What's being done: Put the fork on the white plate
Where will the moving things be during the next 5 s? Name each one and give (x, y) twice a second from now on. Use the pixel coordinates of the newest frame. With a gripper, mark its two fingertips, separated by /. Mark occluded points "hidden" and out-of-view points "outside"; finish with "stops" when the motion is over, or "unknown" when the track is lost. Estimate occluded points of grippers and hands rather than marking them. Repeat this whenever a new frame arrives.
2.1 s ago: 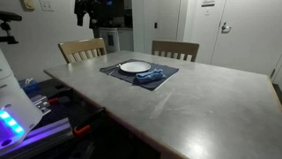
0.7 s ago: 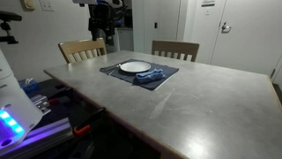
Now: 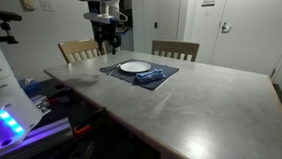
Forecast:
gripper: (114, 54)/(101, 51) (114, 54)/(101, 50) (113, 58)/(101, 54) (114, 65)/(104, 60) (115, 66)/(105, 61) (117, 70)/(108, 65) (118, 72)/(109, 66) (118, 72)/(109, 66) (117, 71)/(111, 67) (118, 71)/(112, 67) (119, 70)/(114, 68)

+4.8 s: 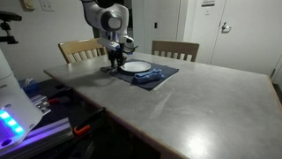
silver fork: (115, 69) (115, 69) (115, 69) (116, 69) (116, 68) (116, 68) (117, 65) (118, 62) (124, 65) (127, 69) (126, 70)
gripper: (119, 70)/(113, 67) (119, 69)/(115, 67) (119, 69)/(115, 67) (118, 69)/(116, 68) (117, 69)/(116, 68) (117, 69)/(115, 68) (117, 67)/(115, 66) (118, 64)/(117, 63) (124, 66)/(123, 66) (127, 70)/(126, 70) (126, 70)/(125, 70)

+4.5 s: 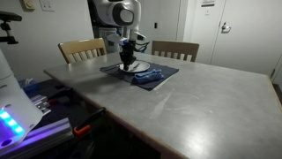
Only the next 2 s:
silver fork: (127, 69) (126, 70) (125, 71) (122, 72) (121, 74)

